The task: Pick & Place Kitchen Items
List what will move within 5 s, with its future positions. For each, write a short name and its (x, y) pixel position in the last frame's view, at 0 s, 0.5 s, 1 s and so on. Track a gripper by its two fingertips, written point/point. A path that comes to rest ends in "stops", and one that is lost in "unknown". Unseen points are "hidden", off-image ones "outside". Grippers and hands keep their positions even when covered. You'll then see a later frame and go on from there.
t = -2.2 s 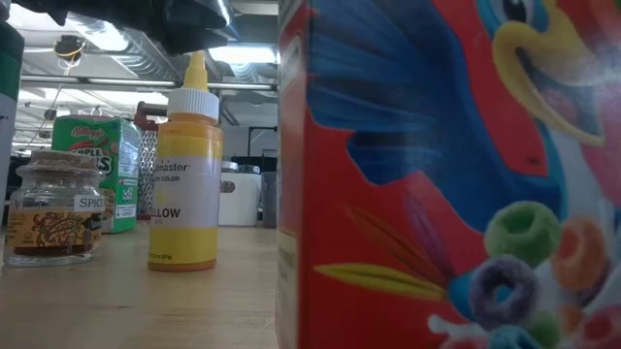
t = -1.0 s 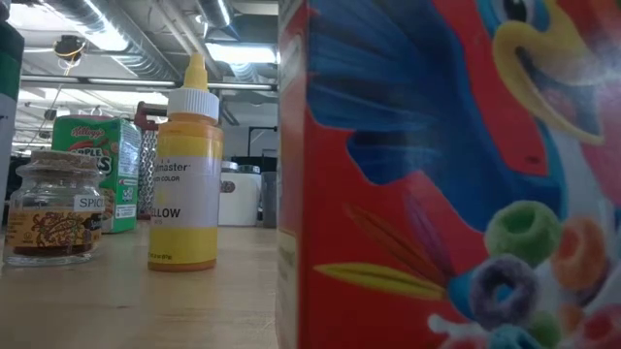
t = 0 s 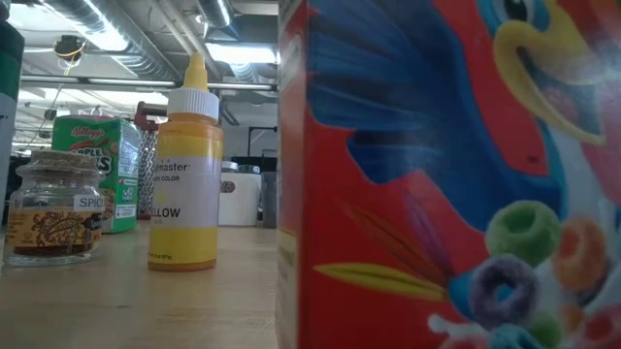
green food coloring bottle: (4, 145) (4, 145) (4, 145) (4, 145) (4, 145) (5, 146) (8, 147) (9, 149) (17, 155) (22, 129) (23, 24)
robot's left gripper: outside (78, 0)/outside outside outside outside (54, 111)/outside (73, 167)/outside (55, 163)/outside (37, 155)/outside (26, 152)/outside outside
robot's right gripper: (461, 1)/(417, 48) (464, 10)/(418, 54) (464, 9)/(418, 53) (467, 17)/(421, 61) (463, 7)/(418, 51) (466, 9)/(419, 54) (474, 5)/(423, 52) (476, 11)/(425, 59) (476, 11)/(425, 58) (476, 11)/(425, 58) (483, 4)/(429, 55)

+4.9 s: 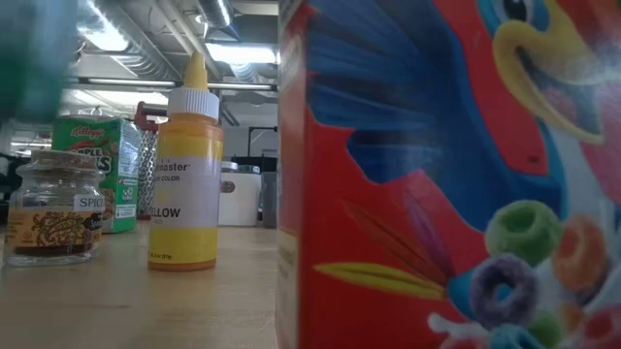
robot's left gripper: (62, 9)/outside outside (275, 8)/outside (277, 61)/(277, 55) (288, 111)/(287, 107) (296, 151)/(296, 148) (290, 183)/(291, 180) (291, 192)/(293, 189) (291, 198)/(293, 195) (291, 198)/(293, 197) (287, 202)/(290, 201)
robot's right gripper: (478, 9)/(426, 58) outside/(445, 41) outside/(429, 42) (444, 26)/(416, 51) (418, 51)/(412, 53) (409, 71)/(407, 64) (409, 71)/(408, 66) (413, 81)/(410, 76) stops

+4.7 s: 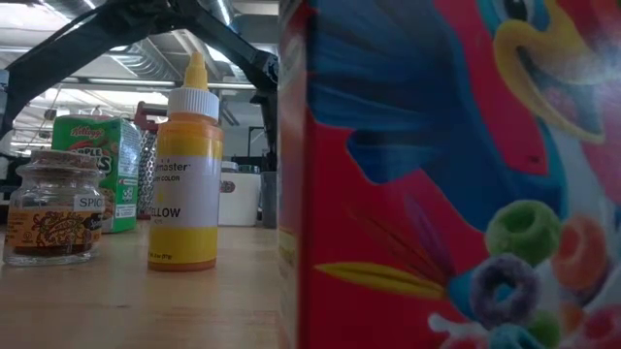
robot's left gripper: (290, 200)/(292, 198) (289, 202)/(291, 200) (290, 199)/(294, 196) (288, 165)/(292, 162) (289, 117)/(296, 108) (299, 46)/(302, 33) outside outside outside outside (111, 82)/(68, 70)
robot's right gripper: (417, 83)/(411, 80) (417, 84)/(411, 80) (418, 86)/(411, 82) (418, 87)/(412, 83) (425, 79)/(413, 80) (442, 48)/(421, 64) outside outside outside outside outside

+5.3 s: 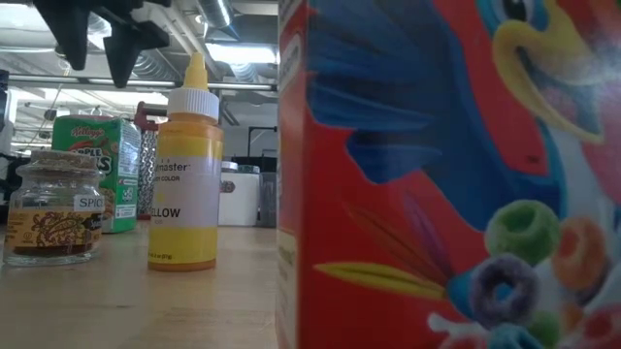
green Apple Jacks cereal box: (95, 174) (95, 174) (95, 174) (96, 174) (97, 174) (112, 160) (147, 103) (205, 63) (274, 56) (291, 41) (296, 37)
robot's left gripper: (120, 88)/(81, 72) (126, 91)/(89, 75) (118, 128)/(79, 116) (112, 159)/(72, 147) (102, 169)/(70, 159) (108, 158)/(90, 151) (144, 98)/(128, 90) (193, 76)/(177, 69) (264, 58)/(251, 53) (280, 37)/(267, 30) (286, 33)/(272, 27)

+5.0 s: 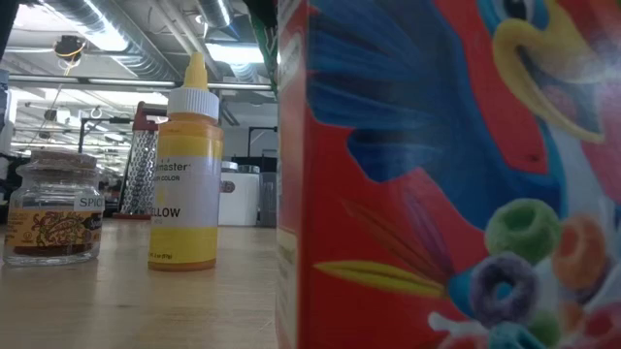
green Apple Jacks cereal box: (296, 37) (296, 34) (296, 30) (297, 21) hidden hidden hidden hidden hidden hidden hidden
robot's left gripper: (286, 33)/(272, 27) (287, 33)/(273, 27) (288, 34)/(274, 26) (292, 34)/(266, 19) (247, 48)/(221, 44) (229, 48)/(206, 39) (220, 44)/(192, 21) (228, 36)/(195, 8) (212, 20)/outside (200, 3)/outside outside
robot's right gripper: outside outside outside outside outside/(343, 3) outside (499, 9)/(504, 14) (474, 4)/(472, 12) (428, 36)/(425, 42) (426, 50)/(424, 57) (419, 73)/(420, 80)

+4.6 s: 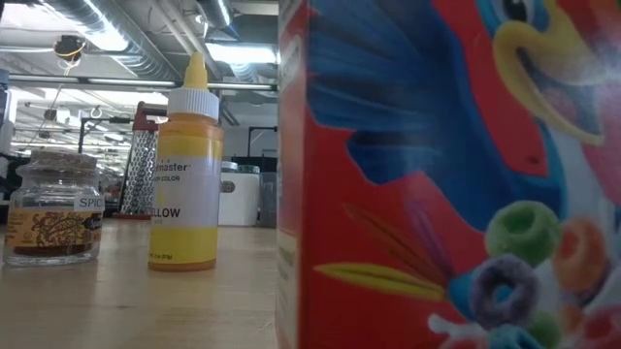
robot's right gripper: (421, 53)/(420, 60) (420, 79)/(420, 86) (425, 100)/(426, 106) (428, 107)/(429, 112) (433, 123)/(435, 127) (431, 140)/(434, 142) (423, 139)/(427, 140) (426, 143)/(432, 144) (424, 153)/(432, 154) (422, 153)/(433, 154) (418, 140)/(429, 142)

